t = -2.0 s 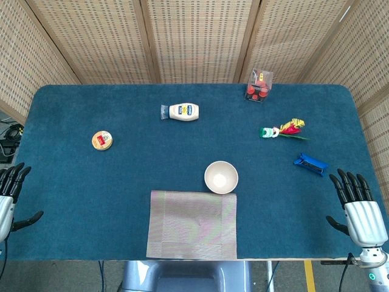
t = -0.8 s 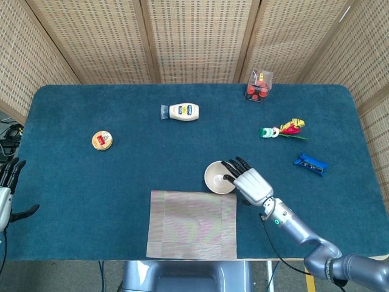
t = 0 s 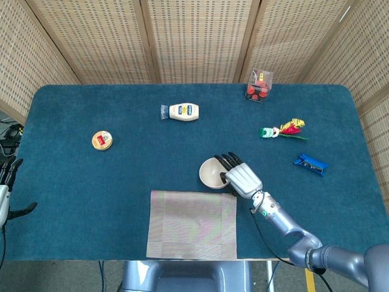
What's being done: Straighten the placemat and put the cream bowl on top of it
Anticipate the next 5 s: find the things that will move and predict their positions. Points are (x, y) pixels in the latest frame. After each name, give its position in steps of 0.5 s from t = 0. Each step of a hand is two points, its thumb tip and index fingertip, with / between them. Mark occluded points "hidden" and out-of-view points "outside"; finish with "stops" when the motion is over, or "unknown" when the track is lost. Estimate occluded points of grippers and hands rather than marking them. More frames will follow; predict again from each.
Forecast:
cream bowl: (215, 173) (270, 137) (293, 139) (291, 142) stops
left robot hand: (36, 203)/(22, 159) (40, 204)/(26, 160) (41, 205)/(28, 161) (40, 205)/(28, 161) (41, 205)/(29, 161) (60, 217)/(57, 178) (105, 244)/(121, 216) (128, 255)/(147, 240) (143, 256)/(161, 246) (149, 254)/(166, 245) (153, 251)/(164, 245)
right robot hand: (229, 187)/(223, 179) (277, 156)/(277, 148) (296, 156)/(298, 148) (299, 161)/(298, 142) (303, 167)/(304, 129) (314, 182)/(317, 140) (326, 203)/(335, 162) (331, 205)/(341, 164) stops

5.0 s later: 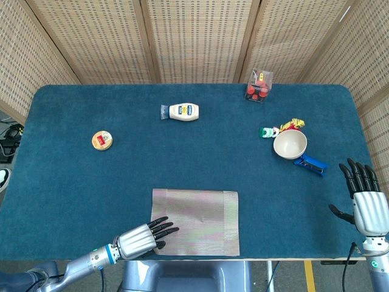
beige woven placemat: (195, 222) (197, 220) (195, 221) (192, 206) (179, 183) (174, 183) (174, 183) (174, 183) (174, 183) (174, 183) (167, 180)
left robot hand: (153, 251)/(164, 245) (156, 249)/(163, 243) (159, 228)/(170, 218) (152, 172)/(159, 162) (118, 149)/(121, 132) (93, 159)/(84, 116) (65, 185)/(54, 139) (57, 205)/(49, 159) stops
right robot hand: (329, 206)/(339, 164) (329, 206)/(340, 164) (329, 206)/(340, 164) (329, 206)/(339, 165) (327, 207)/(335, 166) (314, 212)/(313, 173) (281, 215)/(266, 185) (251, 217)/(230, 193) (235, 221)/(211, 200) (227, 218)/(205, 196) (217, 207)/(201, 193)

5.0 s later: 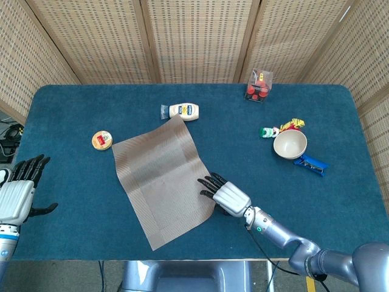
beige woven placemat: (167, 180) (167, 181) (169, 185) (194, 200) (211, 201) (213, 195) stops
left robot hand: (58, 204)/(50, 158) (58, 205)/(52, 159) (59, 206)/(53, 159) (62, 208)/(58, 161) (63, 208)/(58, 162) (61, 206)/(57, 160) (62, 206)/(58, 160) (77, 203)/(79, 159) (119, 194)/(136, 171) (148, 194)/(168, 179) (155, 195)/(174, 185)
right robot hand: (217, 207)/(201, 193) (219, 208)/(212, 201) (221, 215)/(214, 208) (252, 223)/(246, 216) (262, 201)/(255, 195) (244, 172)/(235, 167) (234, 172)/(221, 165) (272, 184)/(253, 153) (313, 197)/(316, 156) (320, 203)/(330, 162) (320, 206)/(329, 164)

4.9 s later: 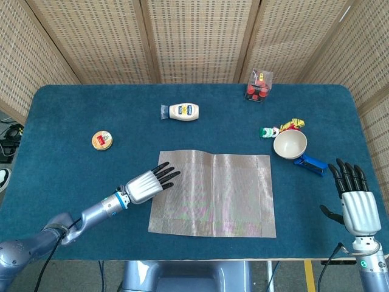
beige woven placemat: (212, 194) (213, 193) (216, 193) (218, 194) (219, 195) (209, 197) (194, 199) (185, 200) (181, 201) stops
left robot hand: (154, 195)/(174, 184) (159, 195)/(174, 187) (164, 193)/(176, 187) (165, 194)/(173, 189) (164, 195)/(171, 190) (152, 199)/(159, 193) (136, 202)/(142, 197) (123, 205)/(133, 195) (101, 208)/(123, 178) (78, 194)/(82, 152) (66, 194)/(63, 150)
right robot hand: (320, 206)/(329, 164) (319, 207)/(328, 165) (319, 207)/(328, 166) (319, 207)/(328, 166) (319, 208)/(328, 166) (318, 209)/(327, 167) (317, 210)/(326, 169) (317, 210)/(326, 169) (318, 208)/(325, 166) (316, 194)/(317, 153) (311, 174)/(304, 140)

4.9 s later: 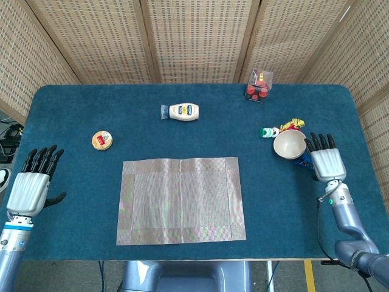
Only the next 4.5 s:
cream bowl: (290, 144) (291, 147) (283, 149) (244, 167) (196, 189) (171, 193) (177, 185) (182, 184) (184, 190) (184, 192)
left robot hand: (66, 194)/(63, 150) (66, 192)/(62, 148) (67, 191)/(63, 147) (67, 191)/(63, 147) (66, 191)/(60, 145) (64, 189)/(57, 144) (65, 189)/(59, 144) (65, 191)/(60, 146) (60, 199)/(52, 154) (52, 206)/(41, 161)
right robot hand: (312, 176)/(305, 139) (304, 166)/(298, 142) (294, 159)/(288, 144) (257, 172)/(249, 159) (208, 189)/(199, 178) (182, 192)/(171, 180) (182, 192)/(167, 175) (206, 185)/(186, 162) (270, 181)/(255, 149) (314, 192)/(309, 151)

